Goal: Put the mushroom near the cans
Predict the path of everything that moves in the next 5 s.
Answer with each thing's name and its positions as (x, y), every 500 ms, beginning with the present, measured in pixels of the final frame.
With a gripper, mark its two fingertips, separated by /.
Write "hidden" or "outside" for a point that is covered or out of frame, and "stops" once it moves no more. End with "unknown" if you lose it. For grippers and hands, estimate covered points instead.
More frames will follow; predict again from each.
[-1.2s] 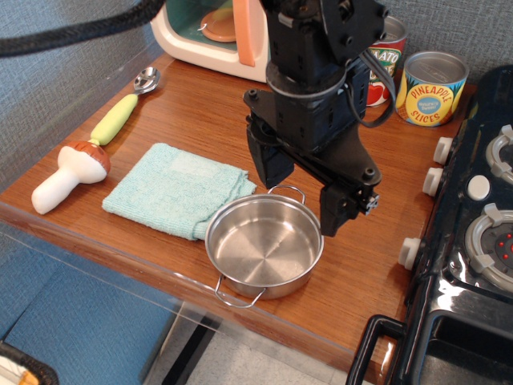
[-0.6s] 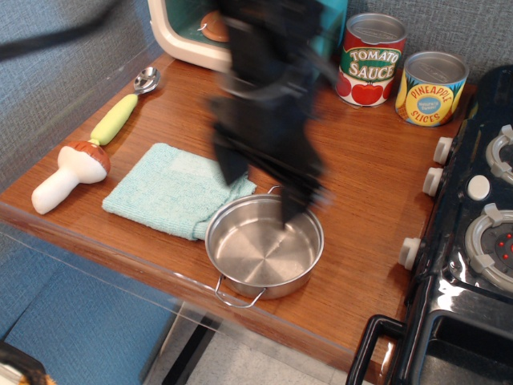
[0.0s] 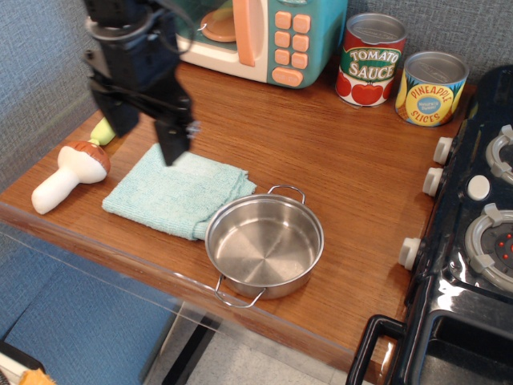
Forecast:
white and brown toy mushroom: (73, 174) (73, 174) (73, 174) (73, 174) (73, 174) (74, 173) (168, 120) (310, 106) (354, 120) (355, 127) (355, 134)
black robot gripper: (122, 134)/(169, 164) (71, 132)/(118, 156) (62, 140)/(108, 164) (53, 148)/(98, 171) (59, 150)/(93, 167) (68, 151)/(90, 160) (166, 95)/(186, 105) (308, 84)/(326, 94) (347, 86)/(372, 96) (340, 55)/(381, 72) (332, 25)/(390, 48)

